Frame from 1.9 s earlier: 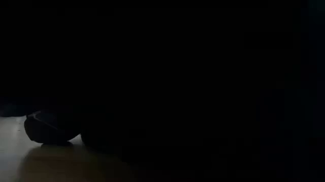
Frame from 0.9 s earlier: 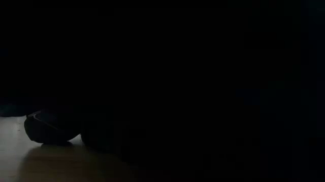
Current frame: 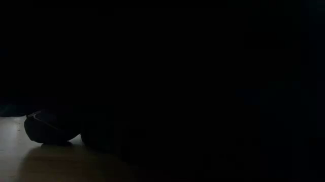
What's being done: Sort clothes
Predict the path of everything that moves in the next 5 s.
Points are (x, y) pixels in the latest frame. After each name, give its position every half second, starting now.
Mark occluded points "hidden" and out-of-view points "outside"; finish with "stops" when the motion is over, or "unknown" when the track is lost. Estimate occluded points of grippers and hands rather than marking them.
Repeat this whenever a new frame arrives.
dark teal garment: (168, 61) (168, 61) (168, 61) (168, 61) (168, 61) (168, 61) (168, 61) (168, 61) (168, 61) (168, 61) (165, 53)

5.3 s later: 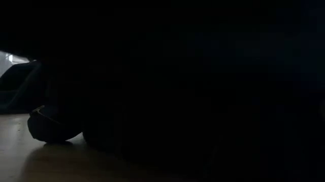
dark teal garment: (162, 45) (162, 48) (162, 51) stops

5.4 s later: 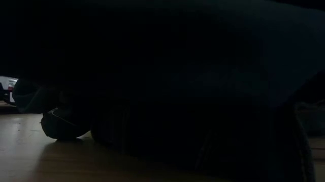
dark teal garment: (162, 54) (162, 55) (162, 55) (162, 60) (162, 84) (162, 96) (162, 99) (162, 96) stops
dark denim jeans: (196, 130) (196, 130) (196, 130) (198, 137) (208, 164) hidden hidden hidden hidden hidden hidden

